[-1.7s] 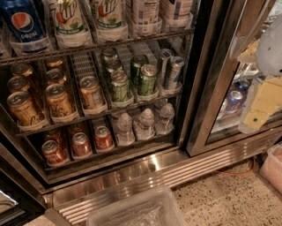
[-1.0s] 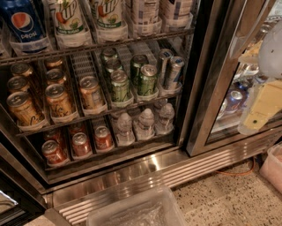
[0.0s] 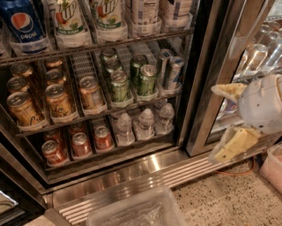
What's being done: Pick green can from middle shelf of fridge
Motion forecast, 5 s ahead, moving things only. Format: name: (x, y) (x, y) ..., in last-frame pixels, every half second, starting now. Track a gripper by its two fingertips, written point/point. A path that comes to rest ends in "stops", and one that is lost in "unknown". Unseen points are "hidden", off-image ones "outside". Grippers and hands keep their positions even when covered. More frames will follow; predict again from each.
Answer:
robot gripper: (212, 161)/(212, 89) (196, 161)/(199, 87) (188, 162)/(194, 87) (178, 164)/(191, 89) (156, 168)/(182, 93) (142, 163)/(173, 95) (132, 158)/(170, 96) (127, 153)/(170, 96) (125, 152)/(169, 97) (121, 145)/(169, 95) (120, 141)/(170, 94)

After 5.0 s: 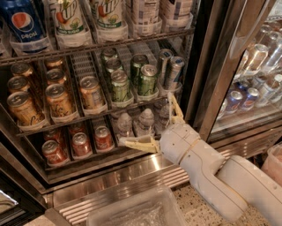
robot gripper: (120, 141)/(170, 94) (124, 123)/(153, 99) (127, 114)/(144, 101) (125, 111)/(140, 99) (115, 111)/(140, 94) (113, 108)/(136, 92) (112, 104)/(133, 91) (110, 101)/(133, 87) (108, 94)/(132, 80) (106, 91)/(132, 77) (105, 89)/(132, 75)

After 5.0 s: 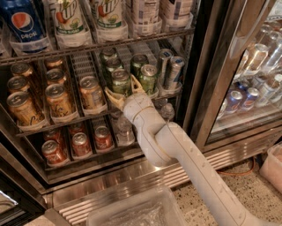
green soda can: (121, 86) (122, 87) (124, 87) (126, 86) (134, 82) (146, 77) (157, 72) (163, 78) (168, 84) (170, 88) (166, 88)
green soda can: (115, 73) (115, 74) (115, 74) (115, 75) (116, 78) (118, 82) (120, 87) stops
green soda can: (110, 62) (110, 62) (110, 63) (111, 63) (112, 66) (114, 70) (115, 74) stops
robot gripper: (105, 89)/(132, 75) (107, 91)/(131, 77) (109, 91)/(132, 77) (111, 90)/(133, 74) (118, 87)/(141, 71) (128, 83)/(153, 67) (138, 79)/(164, 62) (144, 89)/(168, 67) (147, 99)/(170, 70) (148, 105)/(170, 72) (144, 106)/(167, 71)

